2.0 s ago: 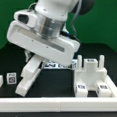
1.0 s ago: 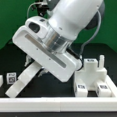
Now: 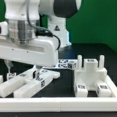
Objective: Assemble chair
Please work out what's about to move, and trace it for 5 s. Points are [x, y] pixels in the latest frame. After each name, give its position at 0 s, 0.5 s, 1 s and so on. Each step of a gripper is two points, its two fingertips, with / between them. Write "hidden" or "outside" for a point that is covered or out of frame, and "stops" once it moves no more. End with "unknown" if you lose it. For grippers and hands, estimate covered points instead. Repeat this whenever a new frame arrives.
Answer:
white chair back: [31, 79] [31, 79] [32, 80] [32, 79] [38, 64] [54, 53] [73, 44] [83, 47] [91, 51] [92, 56] [92, 60]
gripper: [14, 72]/[33, 77] [24, 82]/[42, 86] [27, 86]/[44, 90] [31, 87]/[39, 89] [36, 66]/[44, 66] [45, 58]/[54, 59] [76, 48]/[86, 48] [87, 48]/[97, 48] [98, 53]/[107, 53] [96, 59]/[105, 59] [100, 63]/[109, 63]

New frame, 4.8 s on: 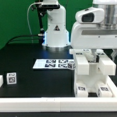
white chair back: [92, 59] [93, 60] [89, 65] stops
white chair seat with legs: [91, 80] [93, 81] [88, 81] stops
gripper: [99, 62]/[108, 62] [100, 63]/[110, 63] [95, 63]/[116, 63] [94, 53]/[116, 53] [92, 48]/[115, 47] [89, 39]/[110, 37] [86, 40]/[106, 38] [77, 40]/[95, 38] [69, 42]/[85, 39] [65, 45]/[80, 42] [66, 56]/[80, 53]

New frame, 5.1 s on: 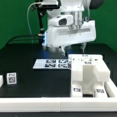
white cube nut with tags: [72, 65] [72, 65] [72, 65] [72, 65] [72, 65] [70, 66] [56, 66] [49, 66] [43, 66] [41, 66] [41, 67]
gripper: [66, 56]/[80, 53] [64, 58]/[77, 56] [62, 60]/[75, 58] [63, 63]/[75, 61] [64, 66]/[76, 64] [66, 66]/[73, 64] [50, 64]/[56, 64] [44, 65]/[51, 65] [36, 65]/[43, 65] [36, 65]/[44, 65] [35, 64]/[50, 64]

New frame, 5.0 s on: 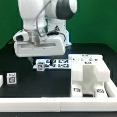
white cube nut with tags: [41, 67] [41, 67] [41, 67] [41, 67] [41, 66] [42, 65] [43, 54] [49, 49] [60, 41] [71, 33] [68, 34]
gripper: [35, 64]/[50, 64] [33, 65]/[48, 64] [34, 66]/[48, 64] [31, 68]/[45, 67] [35, 66]/[49, 67] [39, 67]/[44, 67] [42, 55]/[48, 54] [43, 53]/[50, 52] [51, 47]/[59, 46] [65, 37]/[74, 37] [64, 38]/[73, 37]

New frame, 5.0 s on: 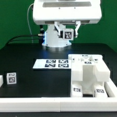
white chair back: [89, 65] [89, 65] [89, 65] [89, 65] [89, 65] [89, 65] [90, 65] [91, 65] stops
white chair seat with legs: [88, 81] [88, 81] [88, 81] [88, 81] [88, 81] [88, 81] [89, 81] [90, 81] stops
white cube nut with tags: [68, 34] [100, 43] [99, 48] [99, 53] [99, 53] [99, 53] [101, 54] [102, 55] [103, 55] [103, 56] [103, 56]
gripper: [64, 38]/[73, 37] [95, 46]/[104, 45] [96, 50]/[105, 50] [96, 56]/[104, 55] [94, 56]/[103, 55] [96, 56]/[105, 56] [97, 58]/[106, 57] [98, 58]/[106, 57] [92, 58]/[112, 57] [91, 59]/[113, 57] [96, 52]/outside

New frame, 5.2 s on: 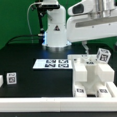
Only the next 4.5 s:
gripper: [92, 54]/[114, 51] [88, 54]/[110, 53] [91, 58]/[113, 57] [98, 57]/[107, 58] [99, 57]/[107, 58] [100, 57]/[107, 59] [97, 56]/[110, 60] [91, 56]/[113, 57] [93, 57]/[115, 55] [98, 58]/[108, 57]

